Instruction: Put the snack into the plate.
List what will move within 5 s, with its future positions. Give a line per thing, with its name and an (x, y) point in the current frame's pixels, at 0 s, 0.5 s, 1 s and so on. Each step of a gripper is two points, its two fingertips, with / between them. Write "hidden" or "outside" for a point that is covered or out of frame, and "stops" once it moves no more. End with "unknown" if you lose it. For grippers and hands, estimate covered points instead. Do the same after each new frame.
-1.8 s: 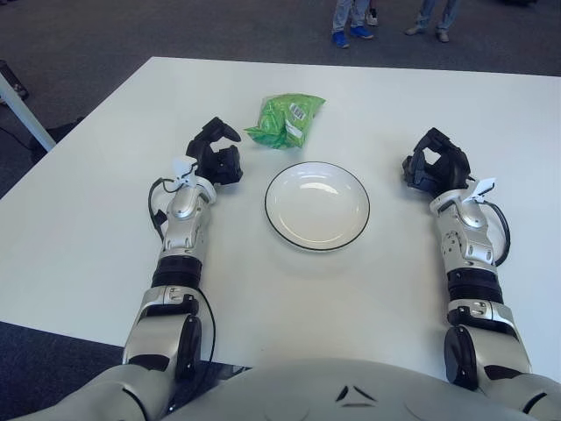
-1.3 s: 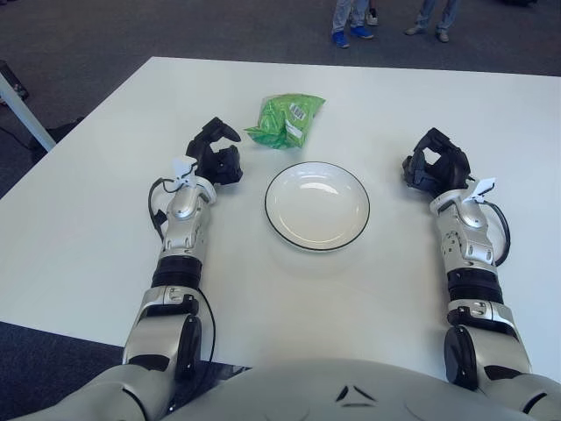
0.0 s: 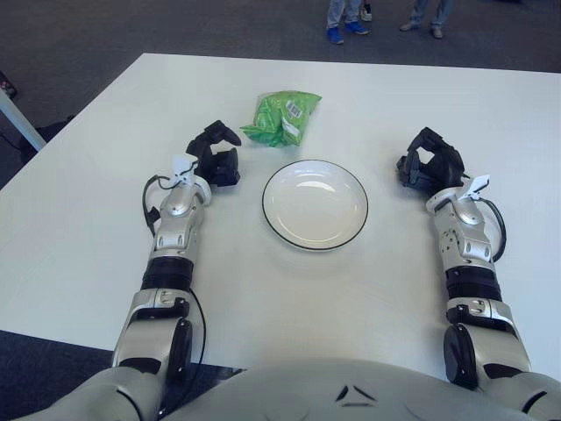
left gripper: (234, 150)/(239, 145) (228, 130)/(234, 125) (221, 111)/(228, 105) (225, 95)/(229, 86) (243, 87)/(245, 71) (251, 99)/(256, 77) (255, 112)/(270, 83) (246, 118)/(282, 85) (241, 125)/(294, 88) (249, 134)/(303, 93) (267, 136)/(303, 88)

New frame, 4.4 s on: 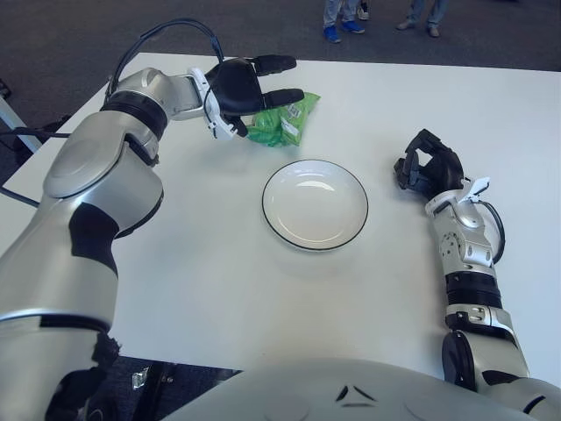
green snack bag: (281, 118) (281, 118) (281, 118) (282, 119) (280, 121) (271, 130) (263, 139) (257, 156) (253, 163) (250, 165) (248, 166)
left gripper: (245, 134)/(303, 95) (265, 135)/(304, 86) (274, 138)/(299, 97) (278, 139)/(299, 102) (277, 145)/(297, 111) (256, 160)/(286, 123) (238, 172)/(275, 134) (217, 192)/(271, 153) (208, 201)/(269, 162) (202, 189)/(258, 151) (202, 177)/(250, 138)

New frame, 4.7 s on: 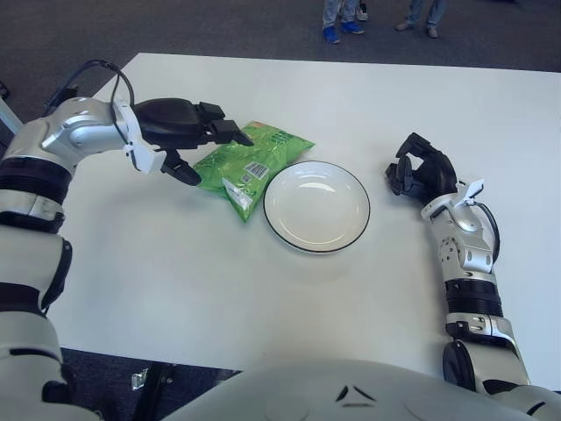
left gripper: (199, 182)/(252, 145) (203, 174)/(249, 134) (208, 165)/(246, 123) (219, 162)/(256, 113) (236, 163)/(276, 105) (254, 182)/(298, 125) (259, 193)/(305, 143) (261, 195)/(308, 154) (262, 194)/(307, 155) (258, 191)/(301, 147) (250, 186)/(289, 133)

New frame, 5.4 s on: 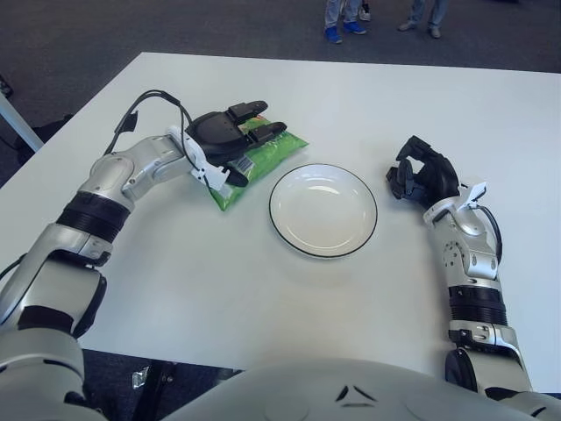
green snack bag: (241, 156) (241, 156) (240, 155) (239, 146) (239, 138) (233, 132) (231, 132) (229, 131) (229, 130) (229, 130) (233, 125)
left gripper: (246, 184)/(286, 127) (244, 186)/(282, 128) (241, 187)/(274, 133) (245, 177)/(268, 128) (250, 165)/(268, 122) (254, 153)/(265, 118) (248, 152)/(263, 119) (243, 149)/(261, 122) (239, 147)/(260, 123) (236, 143)/(257, 121) (236, 137)/(257, 114)

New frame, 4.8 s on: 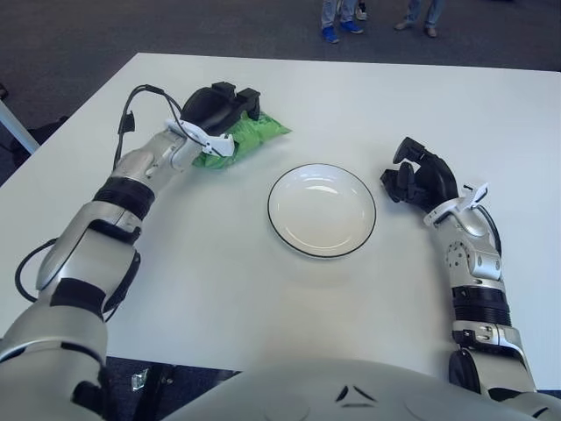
green snack bag: (230, 129) (238, 118) (245, 108) (259, 102) (276, 109) (292, 129) (309, 153) (323, 173) (328, 181) (334, 189) (333, 196)
left gripper: (234, 140)/(255, 119) (239, 132)/(260, 106) (242, 126)/(264, 96) (251, 124)/(274, 96) (260, 133)/(287, 106) (272, 148)/(302, 125) (286, 164)/(319, 144) (300, 178)/(334, 161) (308, 188)/(341, 172) (317, 199)/(349, 183) (314, 205)/(347, 194)

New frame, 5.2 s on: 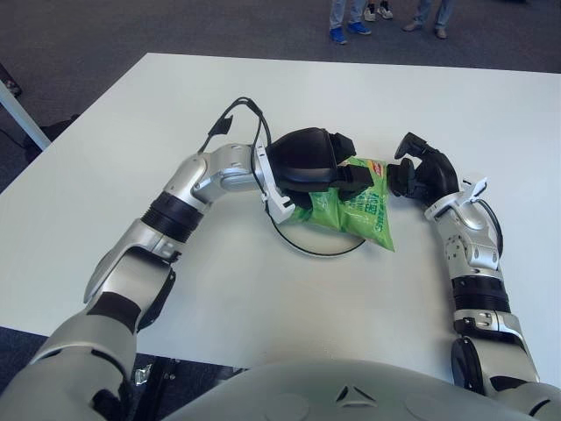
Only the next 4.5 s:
green snack bag: (331, 198) (320, 194) stops
left gripper: (310, 207)/(344, 198) (300, 207)/(332, 196) (281, 210)/(350, 188) (273, 207)/(369, 166) (266, 177)/(357, 102) (258, 140)/(312, 50) (241, 110)/(280, 31) (227, 93)/(263, 35) (218, 99)/(249, 51) (208, 115)/(235, 75)

